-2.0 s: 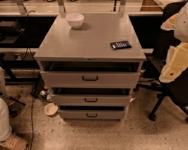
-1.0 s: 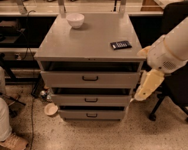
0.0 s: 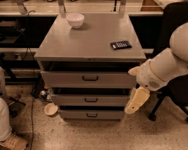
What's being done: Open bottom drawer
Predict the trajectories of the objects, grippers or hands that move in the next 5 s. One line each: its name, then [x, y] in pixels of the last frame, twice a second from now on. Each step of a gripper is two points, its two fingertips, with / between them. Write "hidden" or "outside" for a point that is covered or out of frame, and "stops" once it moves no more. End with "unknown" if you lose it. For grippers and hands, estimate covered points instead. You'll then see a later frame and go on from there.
robot gripper with yellow fingers: [129, 72]/[127, 112] [126, 84]/[126, 122] [123, 93]/[124, 128] [120, 99]/[121, 133] [119, 103]/[119, 134] [120, 107]/[120, 137] [120, 109]/[120, 138] [120, 111]/[121, 139] [119, 112]/[122, 139] [119, 114]/[122, 140] [119, 115]/[121, 140]

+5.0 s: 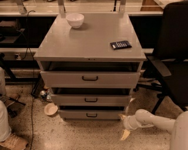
grey drawer with black handle: [91, 113] [91, 113] [91, 113] [91, 113] [91, 113] [91, 113] [91, 113] [91, 113] [91, 113] [91, 116] [91, 117]
robot gripper with yellow fingers: [119, 115]/[121, 140] [116, 114]/[119, 138] [114, 112]/[116, 136] [112, 111]/[115, 135] [110, 110]/[113, 133] [109, 109]/[112, 131] [108, 108]/[111, 129] [107, 107]/[109, 127] [106, 109]/[107, 122] [109, 114]/[110, 124] [110, 116]/[111, 124]

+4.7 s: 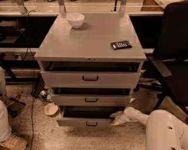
robot gripper with yellow fingers: [110, 116]/[111, 124] [110, 116]/[111, 124] [110, 116]/[111, 124] [110, 117]/[111, 125] [111, 118]/[111, 127] [111, 118]/[111, 127] [111, 118]/[111, 127] [111, 119]/[111, 127] [111, 119]/[112, 129] [112, 119]/[112, 132] [112, 119]/[112, 135]

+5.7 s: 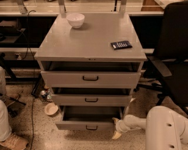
grey drawer with black handle: [91, 119] [91, 121] [91, 122] [91, 123] [91, 124] [91, 124] [91, 125] stops
robot gripper with yellow fingers: [112, 118]/[112, 139] [112, 123]/[112, 134] [113, 126]/[113, 134] [114, 128]/[113, 136] [114, 129]/[114, 137] [114, 130]/[114, 138] [115, 131]/[114, 140] [115, 132]/[114, 141] [115, 133]/[115, 142] [116, 131]/[116, 145] [117, 130]/[117, 148]

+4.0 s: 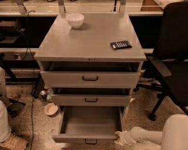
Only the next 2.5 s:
robot gripper with yellow fingers: [115, 133]/[115, 142] [116, 131]/[116, 145] [117, 130]/[117, 148] [118, 128]/[119, 149] [119, 128]/[121, 149] [120, 127]/[123, 149]

